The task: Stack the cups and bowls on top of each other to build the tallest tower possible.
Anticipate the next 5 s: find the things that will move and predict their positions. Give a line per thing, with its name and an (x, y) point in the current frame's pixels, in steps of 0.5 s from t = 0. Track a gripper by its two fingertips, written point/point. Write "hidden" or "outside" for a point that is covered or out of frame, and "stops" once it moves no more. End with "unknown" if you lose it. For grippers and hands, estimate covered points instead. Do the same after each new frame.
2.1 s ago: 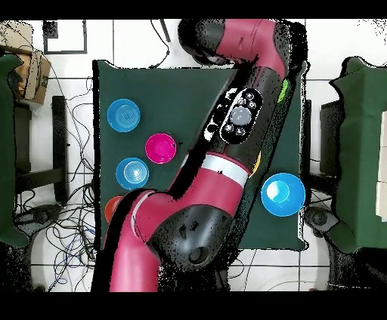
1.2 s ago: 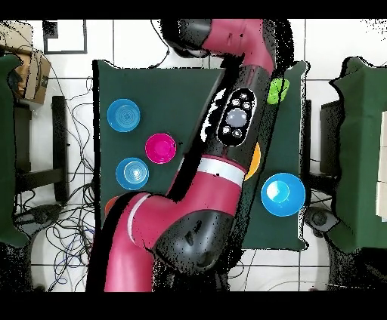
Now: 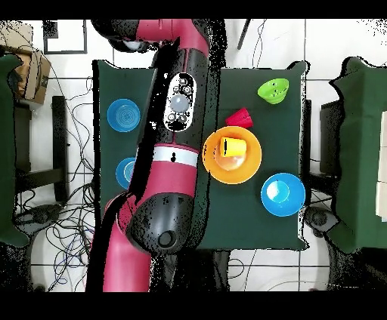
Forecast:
gripper: (153, 30)/(165, 37) (147, 34)/(158, 42) (121, 44)/(133, 51) (98, 48)/(111, 56) (115, 47)/(127, 57) (142, 51)/(154, 61) (152, 60)/(164, 69) (156, 64)/(168, 72) (159, 66)/(171, 73) (157, 64)/(168, 70) (151, 68)/(162, 74)

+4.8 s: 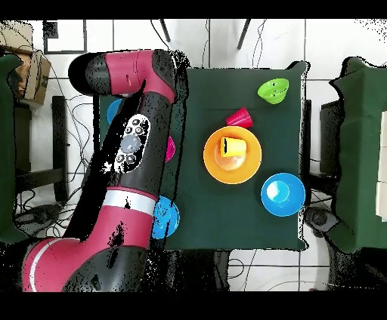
gripper: (154, 65)/(165, 70) (151, 69)/(162, 74) (145, 65)/(157, 71) (132, 58)/(145, 64) (131, 58)/(144, 65) (142, 63)/(155, 70) (151, 70)/(164, 77) (161, 75)/(173, 80) (169, 73)/(181, 77) (160, 67)/(173, 73) (159, 65)/(171, 72)

